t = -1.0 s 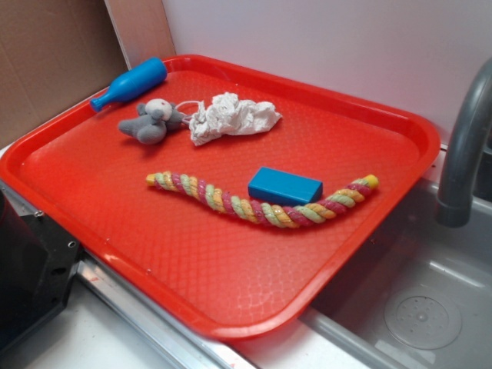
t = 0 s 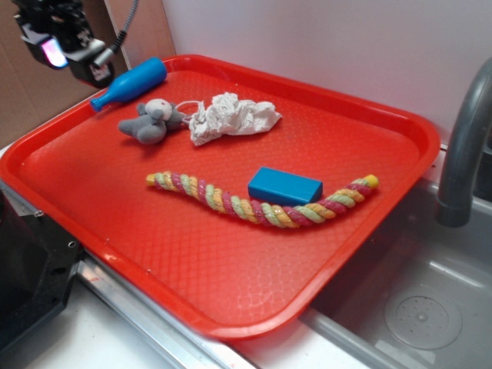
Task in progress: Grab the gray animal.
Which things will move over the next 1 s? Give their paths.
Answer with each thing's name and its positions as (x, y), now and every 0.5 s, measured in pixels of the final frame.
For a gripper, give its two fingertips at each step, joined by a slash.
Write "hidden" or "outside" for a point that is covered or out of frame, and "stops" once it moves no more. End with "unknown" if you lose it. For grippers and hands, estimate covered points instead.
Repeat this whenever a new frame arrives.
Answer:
gray plush animal: (152, 121) (161, 126) (182, 111)
crumpled white paper: (232, 118) (232, 120) (254, 108)
robot's right gripper: (73, 69)/(107, 83) (126, 110)/(155, 127) (188, 126)/(215, 142)

